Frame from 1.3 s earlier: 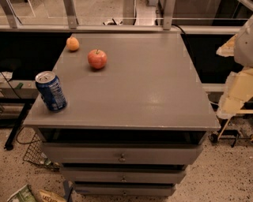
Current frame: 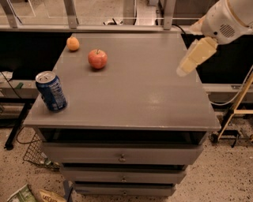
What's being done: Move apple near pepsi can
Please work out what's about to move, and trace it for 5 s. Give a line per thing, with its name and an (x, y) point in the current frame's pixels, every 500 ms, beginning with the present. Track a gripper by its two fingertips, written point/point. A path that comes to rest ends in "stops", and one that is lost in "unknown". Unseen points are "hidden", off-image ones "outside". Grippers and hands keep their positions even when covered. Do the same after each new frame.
red apple: (97, 59) (97, 59) (97, 59) (97, 59) (97, 59) (97, 59) (97, 59) (96, 60) (93, 58) (85, 64) (74, 77)
robot gripper: (180, 74)/(190, 28) (148, 54)/(162, 20) (120, 49)/(134, 21) (113, 53)/(126, 27) (102, 60)/(114, 39) (94, 64)/(104, 46) (88, 65)/(96, 49) (85, 65)/(92, 52) (83, 63)/(87, 50) (78, 71)/(77, 56) (70, 85)/(64, 67)

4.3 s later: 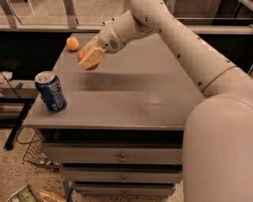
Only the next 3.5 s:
red apple: (89, 60) (78, 72) (74, 80) (75, 86) (74, 87) stops
robot gripper: (81, 66)/(81, 52) (73, 80)/(68, 63) (71, 89)/(64, 71) (72, 94)/(65, 76) (73, 97)/(64, 78) (75, 100)/(63, 77) (76, 102)/(62, 77) (87, 101)/(73, 68)

